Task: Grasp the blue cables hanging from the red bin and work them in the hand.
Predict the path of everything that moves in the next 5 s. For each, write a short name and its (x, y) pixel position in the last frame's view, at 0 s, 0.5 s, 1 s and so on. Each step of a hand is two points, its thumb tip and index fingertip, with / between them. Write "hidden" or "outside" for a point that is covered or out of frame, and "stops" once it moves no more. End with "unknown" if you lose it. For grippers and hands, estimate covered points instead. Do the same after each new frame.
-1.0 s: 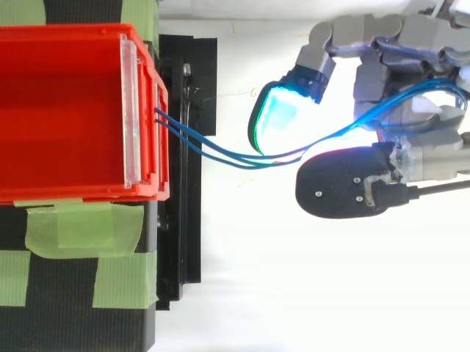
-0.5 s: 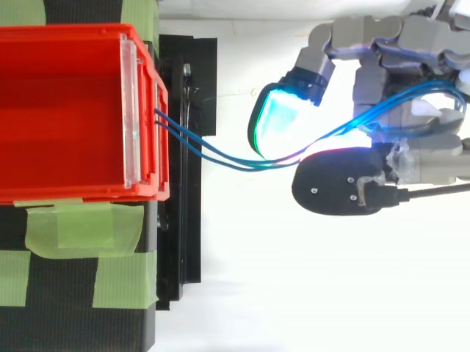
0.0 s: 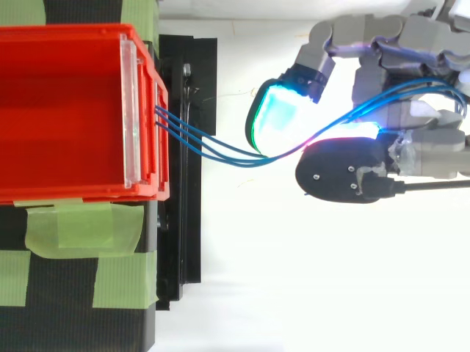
blue cables: (307, 143) (307, 145) (307, 152) (307, 162) (307, 175) (306, 182) (305, 181) stops
robot hand: (300, 164)/(267, 152) (298, 169)/(266, 156) (309, 194)/(274, 164) (322, 210)/(286, 175) (326, 211)/(294, 186) (311, 206)/(293, 194) (306, 202)/(293, 190) (303, 199)/(293, 183) (302, 198)/(295, 181) stops

